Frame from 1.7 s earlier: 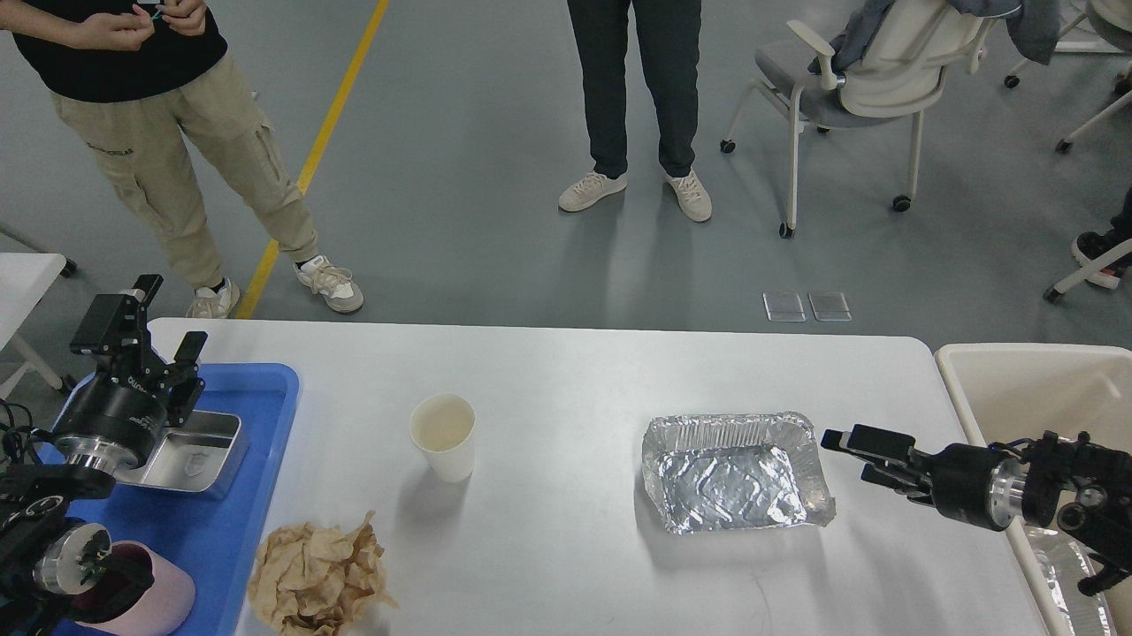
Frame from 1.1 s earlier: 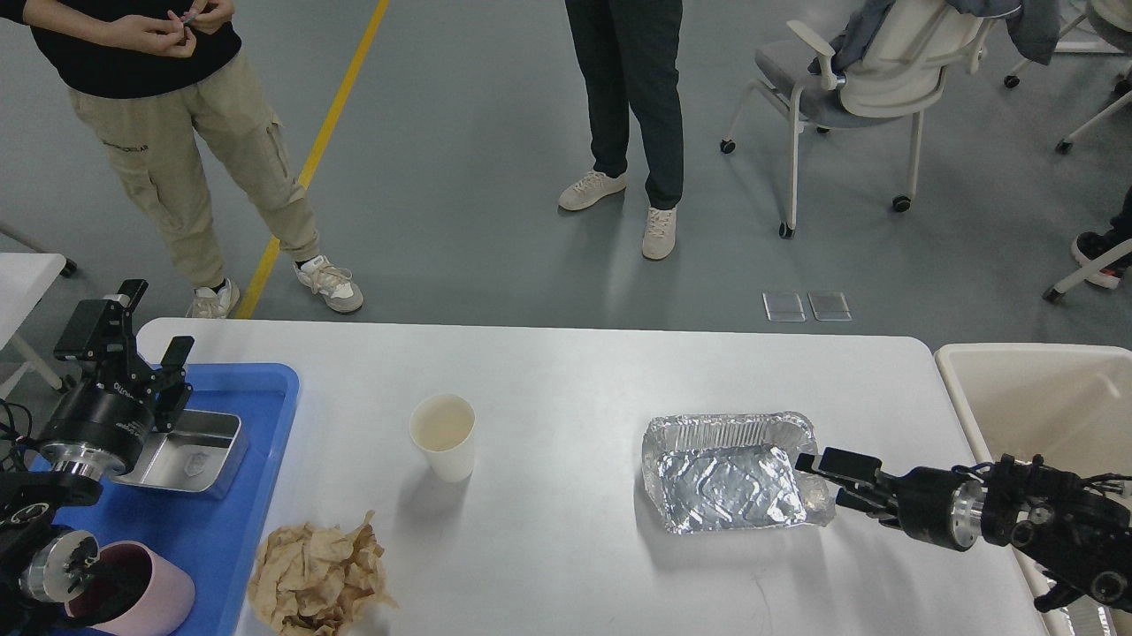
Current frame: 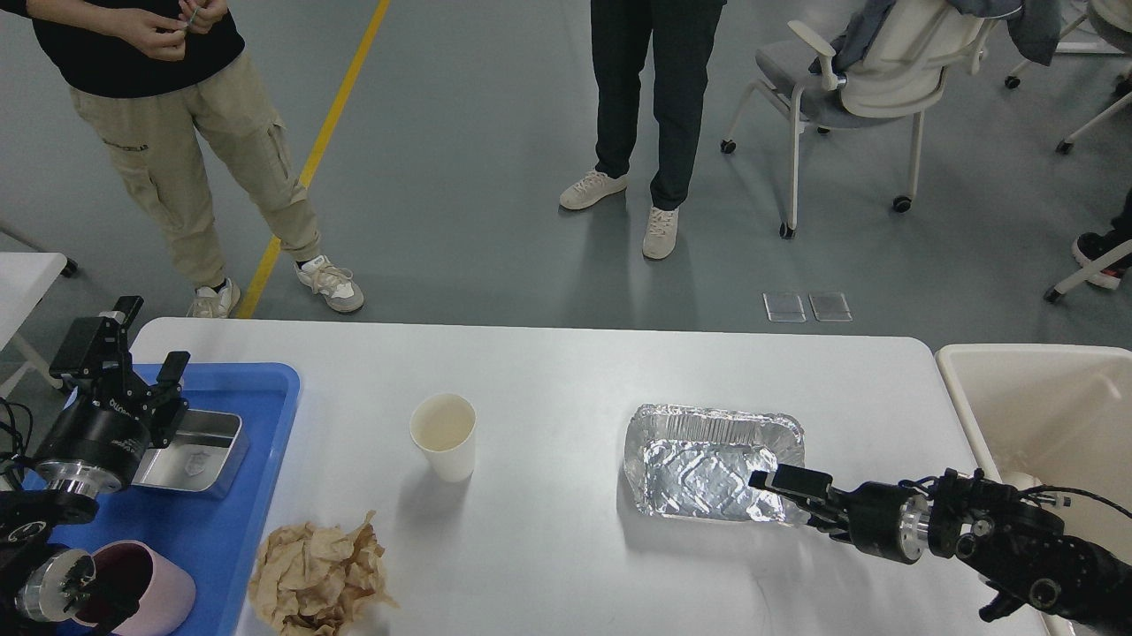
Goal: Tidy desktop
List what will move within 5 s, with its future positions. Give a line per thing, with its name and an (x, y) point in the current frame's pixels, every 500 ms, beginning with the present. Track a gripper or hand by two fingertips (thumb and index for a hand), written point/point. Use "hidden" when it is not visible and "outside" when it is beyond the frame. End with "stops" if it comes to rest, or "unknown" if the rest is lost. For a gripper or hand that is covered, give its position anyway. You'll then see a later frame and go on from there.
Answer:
aluminium foil tray: (715, 465) (713, 465) (711, 465) (708, 463) (697, 475) (730, 432) (800, 356) (803, 322) (747, 296) (705, 327) (638, 334)
hand on the left: (184, 23)/(186, 41) (195, 18)/(195, 38) (181, 30)/(186, 46) (180, 17)/(182, 31) (171, 13)/(174, 27) (164, 6)/(169, 20) (155, 7)/(157, 21) (142, 7)/(136, 22) (111, 5)/(104, 19) outside outside
hand on the right: (187, 9)/(187, 23) (198, 9)/(198, 25) (189, 12)/(192, 29) (192, 9)/(191, 23) (185, 6)/(183, 18) (190, 2)/(182, 12) (176, 2)/(169, 8) outside outside (166, 4)/(177, 14) outside
robot's left gripper: (138, 296)/(180, 348) (137, 297)/(180, 349) (133, 301)/(177, 352) (132, 306)/(176, 356) (133, 307)/(177, 357) (132, 306)/(177, 356) (136, 299)/(180, 349) (137, 280)/(183, 330) (144, 262)/(188, 313) (151, 260)/(193, 313) (153, 253)/(196, 307)
robot's right gripper: (746, 476)/(782, 506) (746, 489)/(784, 515) (739, 495)/(772, 516) (738, 491)/(766, 505) (747, 509)/(747, 509) (756, 490)/(756, 490) (847, 392)/(847, 392) (880, 346)/(880, 346) (818, 322)/(818, 322) (783, 353)/(783, 353) (717, 369)/(717, 369)

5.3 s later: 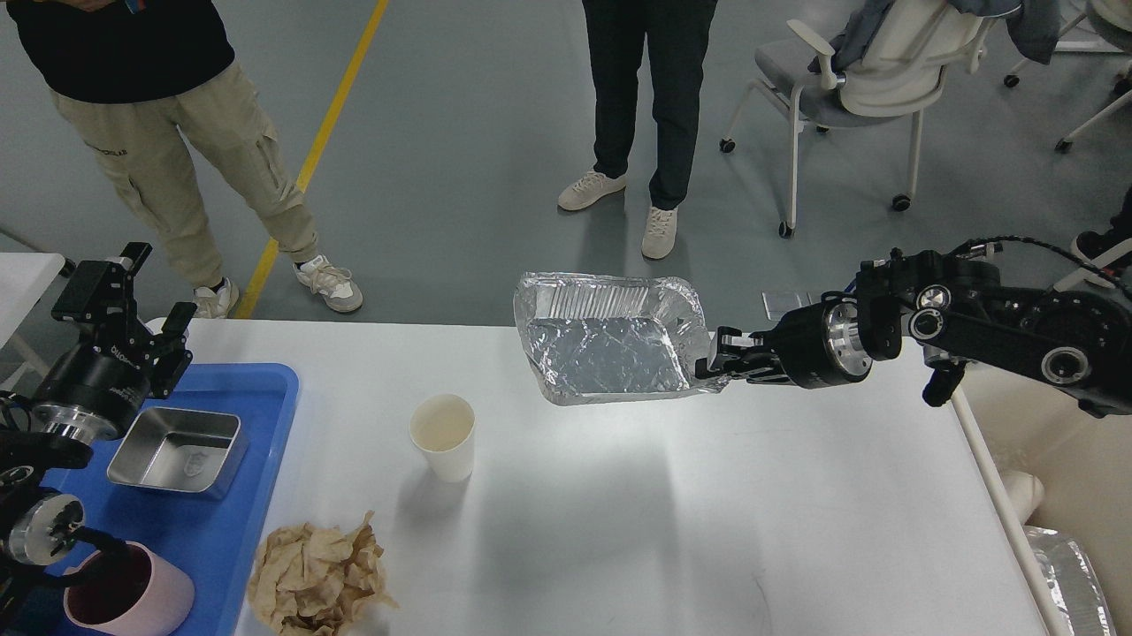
aluminium foil tray: (614, 339) (615, 333) (615, 326) (613, 323) (609, 320) (607, 317) (610, 318) (613, 321) stops
white paper cup: (444, 436) (444, 436) (444, 436) (444, 436) (444, 436) (444, 436) (444, 436) (444, 436) (443, 436) (436, 441) (416, 448)
hand on the left: outside outside (28, 18)/(49, 25) outside outside (122, 2)/(115, 13) outside outside (190, 9)/(194, 27) (212, 8)/(212, 26) (244, 3)/(237, 16)
hand on the right: outside outside (186, 5)/(195, 18) (176, 4)/(187, 13) (163, 3)/(175, 9) (156, 2)/(168, 7) outside outside (225, 2)/(233, 11) outside outside
robot's left gripper: (144, 243)/(185, 299) (149, 189)/(133, 244) (18, 268)/outside (26, 293)/outside (179, 331)/(117, 326) (365, 379)/(320, 340) (418, 412)/(379, 368) (442, 419)/(403, 378) (439, 432)/(401, 394) (442, 436)/(416, 408) (418, 441)/(418, 440)

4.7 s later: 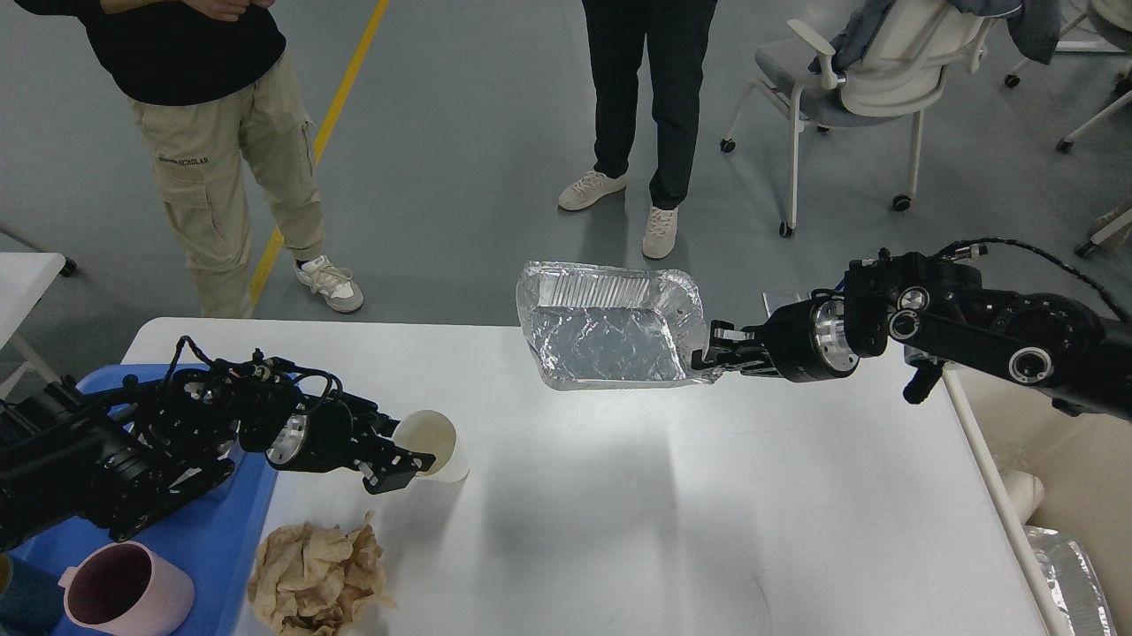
white paper cup: (432, 445) (405, 450) (375, 449) (317, 323) (295, 187) (413, 186) (564, 262) (615, 324) (630, 344) stops
hand on the left: (246, 4)/(239, 18) (243, 3)/(236, 15) (241, 2)/(233, 12) outside (179, 12)/(182, 27) outside outside (244, 2)/(235, 11) outside outside (210, 2)/(203, 12)
robot's left gripper: (435, 452)/(417, 428) (414, 442)/(414, 442) (373, 433)/(373, 433) (303, 324)/(302, 324) (249, 180)/(248, 180) (385, 132)/(383, 131) (562, 226)/(561, 222) (622, 302)/(618, 289) (647, 300)/(610, 245) (593, 202)/(543, 179) (315, 177)/(269, 204)

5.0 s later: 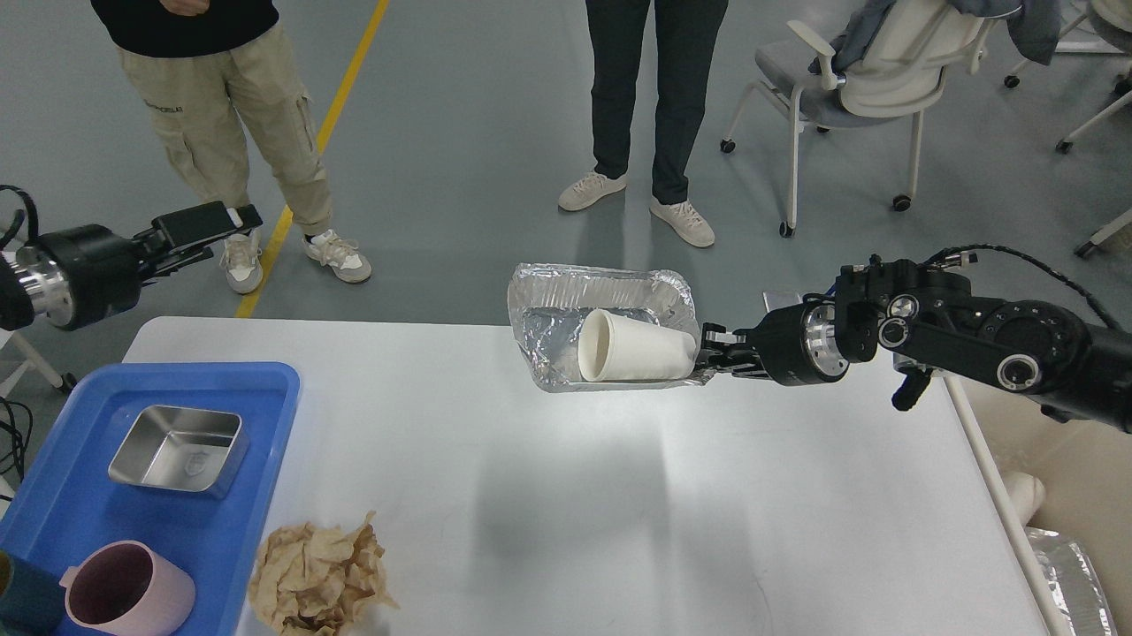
crumpled brown paper: (318, 576) (318, 576) (318, 576) (318, 576) (320, 576) (328, 577) (336, 578) (334, 586) (306, 590) (303, 472) (191, 302)
hand on the left: (210, 2)/(203, 12) (212, 9)/(221, 32) (75, 99)/(79, 119) outside outside outside (172, 67)/(184, 90) (199, 50)/(210, 68) (210, 34)/(217, 48) (186, 46)/(194, 62) (164, 35)/(168, 51)
hand on the right: outside (221, 2)/(230, 12) (252, 99)/(266, 110) (272, 90)/(285, 100) (275, 94)/(286, 105) (218, 75)/(228, 89) (170, 57)/(179, 73) (204, 39)/(215, 53) (218, 30)/(225, 48) (242, 35)/(251, 49) (177, 25)/(179, 41)
robot's left gripper: (297, 187)/(252, 215) (56, 314)/(10, 367) outside (135, 380)/(70, 391) (265, 496)/(228, 439) (298, 560)/(276, 493) (364, 568)/(344, 503) (365, 588)/(356, 551) (332, 568)/(332, 568) (323, 464)/(322, 463) (203, 314)/(201, 314)

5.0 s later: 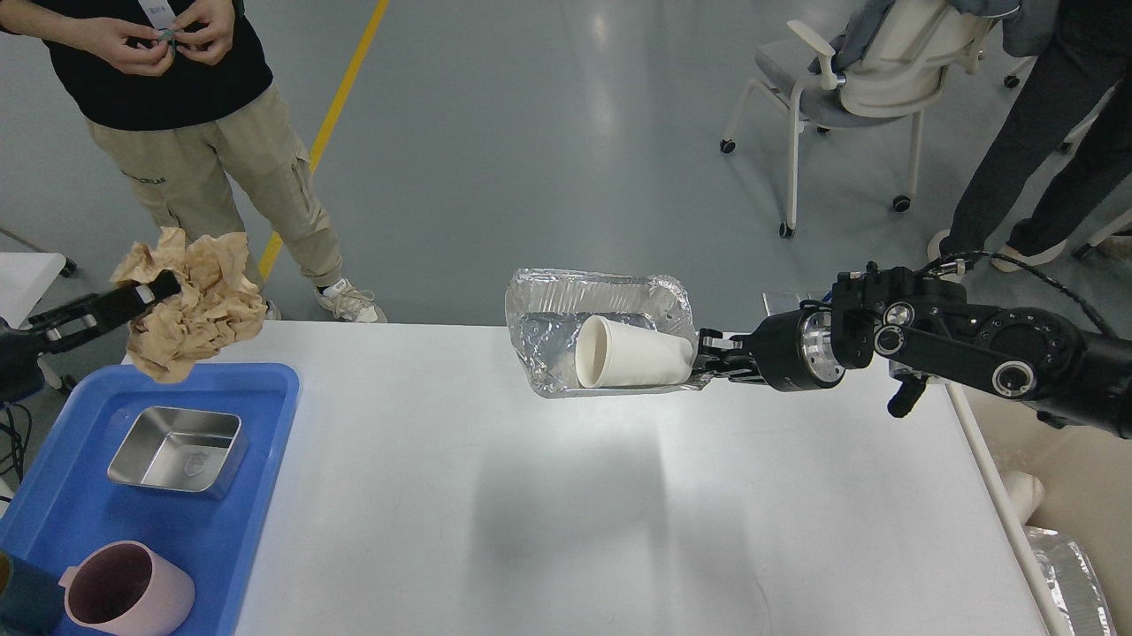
white paper cup: (631, 353) (629, 352) (625, 345) (621, 345) (621, 345) (622, 343) (626, 340) (632, 339) (639, 338) stops
crumpled brown paper: (191, 302) (185, 261) (193, 243) (314, 229) (487, 221) (543, 246) (561, 264) (563, 286) (569, 283) stops
hand on the left: (164, 35)/(168, 51) (144, 30)/(144, 45) (131, 16)/(134, 31) (119, 11)/(124, 28) outside outside outside outside (283, 7)/(283, 27) (268, 6)/(270, 20) (279, 8)/(279, 24)
hand on the right: (177, 25)/(179, 41) (166, 19)/(169, 35) (161, 13)/(166, 27) (173, 11)/(180, 25) outside outside (396, 80)/(405, 95) (376, 79)/(388, 93) (316, 40)/(325, 57) (276, 27)/(285, 43) (274, 25)/(279, 39)
robot's left gripper: (203, 314)/(201, 314) (145, 226)/(143, 228) (169, 216)/(167, 219) (306, 188)/(302, 186) (508, 174)/(504, 170) (562, 215)/(558, 209) (601, 229)/(556, 185) (609, 211)/(562, 175) (476, 140)/(421, 137) (294, 119)/(274, 163) (146, 128)/(194, 191)

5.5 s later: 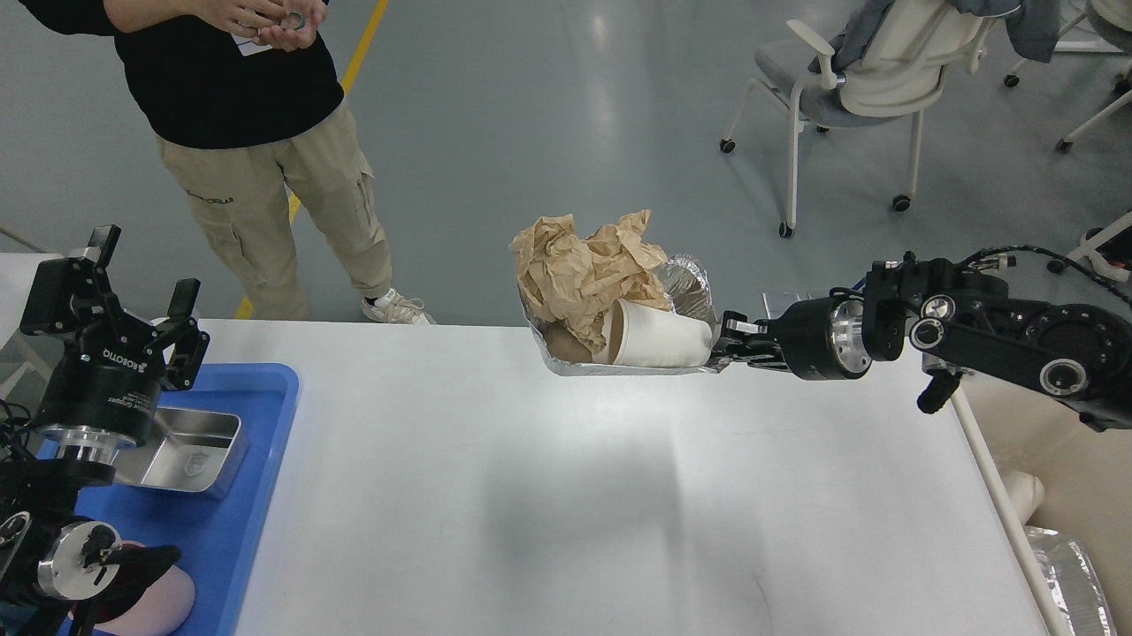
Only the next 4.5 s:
aluminium foil tray: (621, 314) (676, 311) (789, 319) (917, 337) (1022, 386) (1107, 428) (1114, 489) (1093, 560) (1082, 568) (1070, 577)
white paper cup: (656, 336) (708, 332) (816, 335) (939, 350) (1039, 403) (1115, 439) (1108, 488) (1075, 542) (1075, 562) (1074, 582)
crumpled brown paper: (585, 279) (645, 273) (767, 263) (907, 265) (1017, 315) (1105, 354) (1095, 418) (1047, 493) (1052, 512) (1056, 531)
hand on the left: (281, 9)/(279, 27) (265, 107)/(270, 122) (164, 166)/(170, 185) (204, 182)/(209, 200) stops
hand on the right: (283, 27)/(269, 39) (348, 115)/(359, 129) (379, 109)/(389, 122) (365, 128)/(374, 141) (372, 118)/(379, 134) (373, 118)/(383, 131) stops
robot's left gripper: (120, 220)/(191, 271) (137, 246)/(206, 296) (149, 254)/(215, 305) (143, 259)/(207, 311) stops
robot's right gripper: (694, 346)/(694, 346) (737, 348)/(737, 348) (836, 362)/(836, 362) (945, 370)/(945, 370) (1049, 443)/(1049, 443) outside outside outside outside (1088, 439)/(1106, 511)

